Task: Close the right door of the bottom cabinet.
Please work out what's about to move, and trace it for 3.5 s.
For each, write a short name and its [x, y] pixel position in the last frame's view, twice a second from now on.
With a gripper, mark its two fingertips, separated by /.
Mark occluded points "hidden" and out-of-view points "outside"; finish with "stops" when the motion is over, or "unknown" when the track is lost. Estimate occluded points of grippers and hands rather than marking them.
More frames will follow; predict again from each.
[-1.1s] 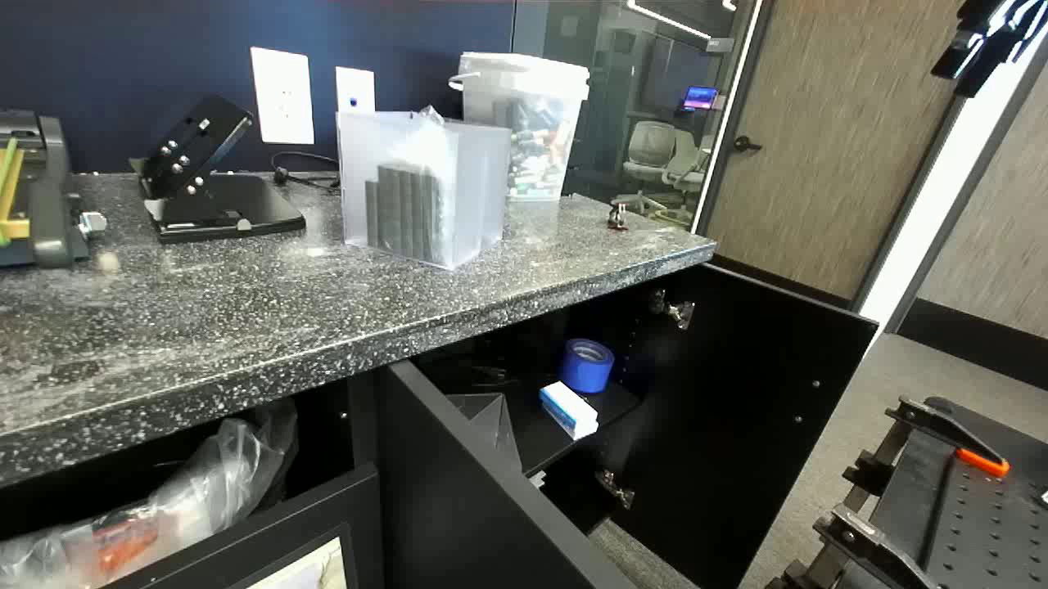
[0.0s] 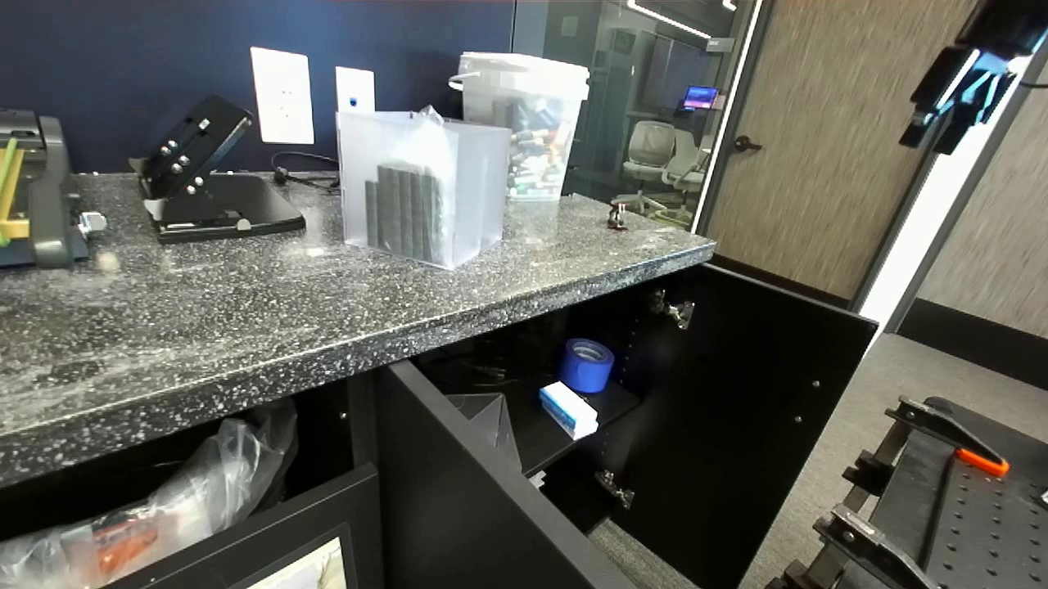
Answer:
black cabinet door: [735, 419] [735, 419] [735, 419] [725, 423] [716, 427] [700, 429] [674, 425] [635, 416]
robot gripper: [909, 142]/[943, 151] [862, 248]/[898, 245] [825, 317]/[850, 319] [804, 335]/[830, 335] [784, 352]/[809, 351] [758, 357]/[786, 353] [725, 339]/[758, 327] [667, 348]/[704, 336]

